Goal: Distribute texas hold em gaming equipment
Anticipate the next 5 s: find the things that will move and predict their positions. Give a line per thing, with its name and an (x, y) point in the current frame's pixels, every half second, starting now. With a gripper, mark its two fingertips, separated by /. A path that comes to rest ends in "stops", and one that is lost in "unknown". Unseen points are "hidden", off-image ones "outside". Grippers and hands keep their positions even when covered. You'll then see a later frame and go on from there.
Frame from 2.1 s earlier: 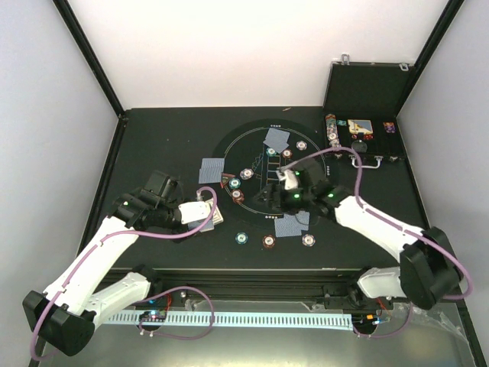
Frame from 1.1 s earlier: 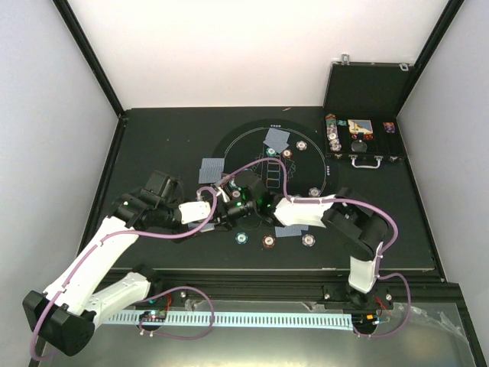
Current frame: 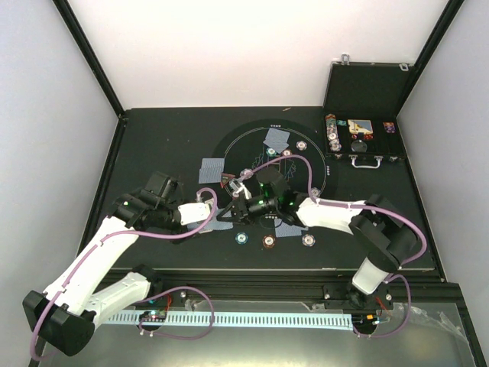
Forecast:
black-suit playing card: (219, 219) (244, 184) hidden hidden hidden hidden (259, 178) stops
right gripper: (217, 217)/(219, 220) (240, 181)/(242, 185) (248, 169)/(251, 173) (246, 178)/(249, 181) (247, 185)/(254, 189) (251, 184)/(259, 189) (261, 173)/(264, 176) (258, 172)/(262, 177) (246, 178)/(251, 185) (220, 204)/(225, 212) (209, 214)/(212, 224)

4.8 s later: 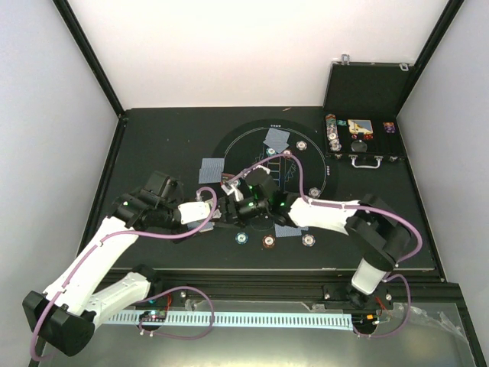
red-suit playing card: (200, 221) (200, 221) (206, 216) (221, 204) (235, 193) (244, 185) hidden (269, 173) hidden hidden (270, 174)
right gripper: (212, 211)/(215, 222) (206, 218)/(210, 224) (211, 215)/(213, 218) (224, 202)/(226, 205) (236, 189)/(238, 192) (247, 179)/(250, 182) (255, 177)/(259, 180) (253, 180)/(260, 185) (237, 187)/(247, 197) (221, 203)/(227, 211) (213, 208)/(218, 219)

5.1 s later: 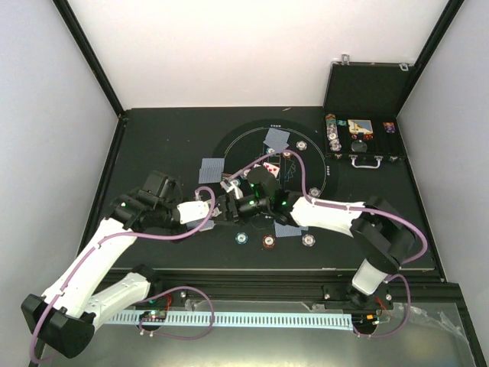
red-suit playing card: (200, 220) (200, 220) (209, 217) (222, 210) (245, 180) hidden hidden hidden hidden (276, 176) (276, 176)
right gripper: (211, 209)/(215, 222) (206, 219)/(209, 224) (209, 216)/(211, 219) (217, 208)/(220, 212) (240, 178)/(242, 182) (241, 177)/(246, 184) (241, 176)/(249, 186) (241, 176)/(253, 189) (222, 192)/(229, 205) (213, 205)/(218, 218) (207, 214)/(210, 223)

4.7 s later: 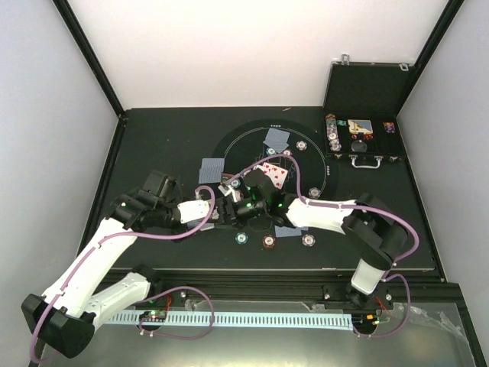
blue-backed playing card: (200, 220) (201, 220) (209, 217) (221, 213) (262, 185) (284, 174) (292, 171) (295, 173) stops
right gripper: (208, 212)/(212, 223) (206, 216)/(209, 222) (209, 215)/(211, 219) (217, 210)/(219, 213) (259, 182)/(262, 185) (284, 171)/(286, 173) (290, 168)/(294, 171) (294, 154)/(299, 163) (258, 165)/(264, 175) (217, 200)/(224, 207) (208, 212)/(213, 220)

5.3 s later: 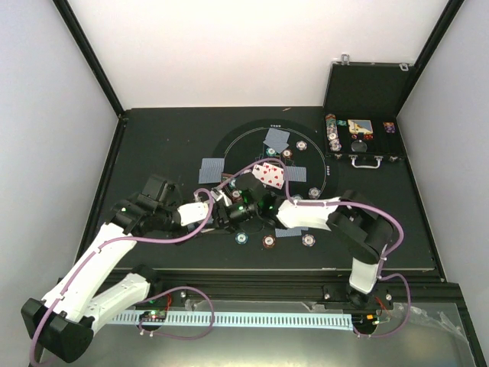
blue-backed card deck: (200, 222) (200, 222) (201, 221) (201, 221) (200, 220) (191, 221) (182, 224) (180, 226) stops
blue-backed playing card: (202, 221) (204, 220) (211, 218) (217, 216) (230, 207) (268, 182) (293, 172) (292, 176) stops
left gripper: (199, 218)/(196, 228) (200, 218)/(197, 227) (201, 216)/(198, 226) (201, 216)/(198, 226) (200, 216)/(197, 226) (191, 216)/(188, 227) (181, 220)/(181, 232) (177, 223)/(181, 234) (165, 210)/(178, 223) (148, 187)/(172, 205) (145, 184)/(176, 195)
right gripper: (203, 219)/(207, 228) (205, 220)/(207, 224) (209, 216)/(212, 220) (213, 214)/(215, 218) (225, 206)/(227, 209) (265, 180)/(267, 183) (290, 169)/(292, 172) (291, 162)/(295, 169) (311, 156)/(321, 165) (341, 158)/(359, 167) (345, 179)/(391, 195)

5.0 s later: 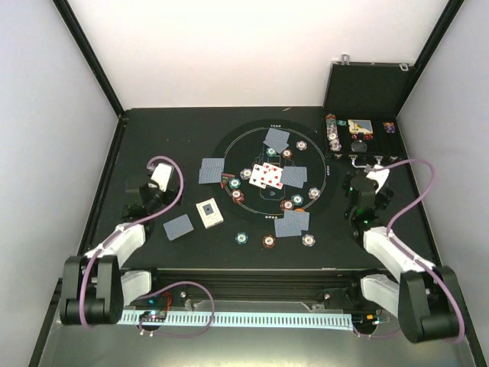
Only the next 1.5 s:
left gripper: (145, 183)/(176, 195) (140, 177)/(181, 187) (140, 177)/(182, 184) (138, 176)/(182, 181)
right gripper: (345, 179)/(391, 195) (342, 177)/(389, 190) (337, 179)/(383, 186) (337, 179)/(383, 185)

